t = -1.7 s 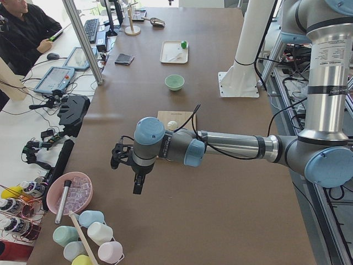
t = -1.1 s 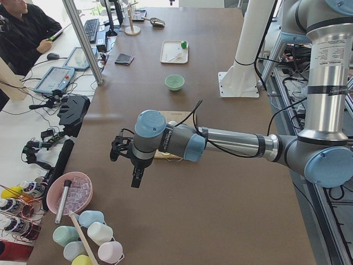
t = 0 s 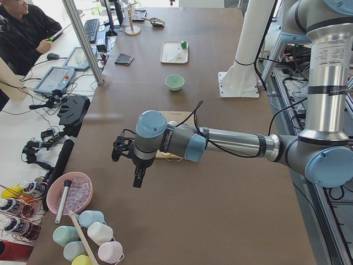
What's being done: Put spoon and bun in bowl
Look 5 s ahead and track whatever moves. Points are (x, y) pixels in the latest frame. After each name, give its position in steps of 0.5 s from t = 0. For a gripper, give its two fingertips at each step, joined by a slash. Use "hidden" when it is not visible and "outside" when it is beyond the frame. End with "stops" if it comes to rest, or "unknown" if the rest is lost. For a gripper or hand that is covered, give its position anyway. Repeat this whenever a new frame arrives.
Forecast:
robot's left gripper: (137, 185)/(141, 165) (138, 184)/(143, 164) (139, 182)/(144, 163) (135, 170)/(143, 152) (131, 150)/(141, 136) (136, 145)/(146, 131) (137, 143)/(147, 130) stops
robot's right gripper: (171, 7)/(173, 3) (171, 7)/(173, 3) (171, 8)/(173, 5) (165, 12)/(165, 8) (164, 23)/(163, 18) (166, 38)/(163, 34) (168, 52)/(164, 48) (172, 58)/(167, 54) (172, 61)/(169, 57) stops

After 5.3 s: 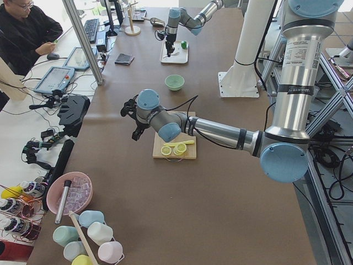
white spoon: (173, 55) (171, 55) (169, 55) (168, 56) (169, 59) (171, 62) (172, 63) hidden hidden hidden hidden
white bun: hidden hidden hidden (172, 125) hidden hidden hidden hidden (167, 100) hidden hidden
robot's left gripper: (137, 139)/(147, 126) (148, 130)/(156, 118) (159, 126)/(167, 115) (166, 128)/(173, 117) (168, 129)/(175, 119) (170, 123)/(172, 119) (166, 110)/(168, 107) (164, 99)/(165, 98) (164, 99)/(164, 98) (163, 99)/(164, 98) (162, 92)/(163, 90)
robot's right gripper: (168, 58)/(167, 57) (162, 57)/(162, 56) (161, 56)/(161, 55) (161, 57)/(162, 57) (162, 59)/(163, 58) (163, 60)/(164, 59) (164, 66)/(165, 65) (161, 68)/(162, 67) (158, 75)/(158, 74) (161, 78)/(161, 77) (160, 75)/(162, 71)

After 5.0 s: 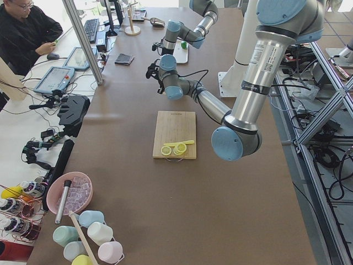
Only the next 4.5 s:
robot's left gripper: (162, 92)/(163, 90) (169, 78)/(170, 76) (171, 74)/(172, 72) (170, 79)/(174, 69) (170, 79)/(174, 68) (158, 86)/(162, 76) (130, 115)/(138, 103) (116, 165)/(127, 150) (130, 186)/(140, 168) (136, 188)/(144, 169)
robot's right gripper: (160, 75)/(162, 71) (157, 59)/(158, 54) (159, 46)/(158, 41) (158, 44)/(157, 38) (155, 34)/(155, 28) (159, 21)/(159, 16) (164, 17)/(164, 12) (168, 13)/(168, 9) (171, 10)/(171, 5) (171, 8)/(172, 3)

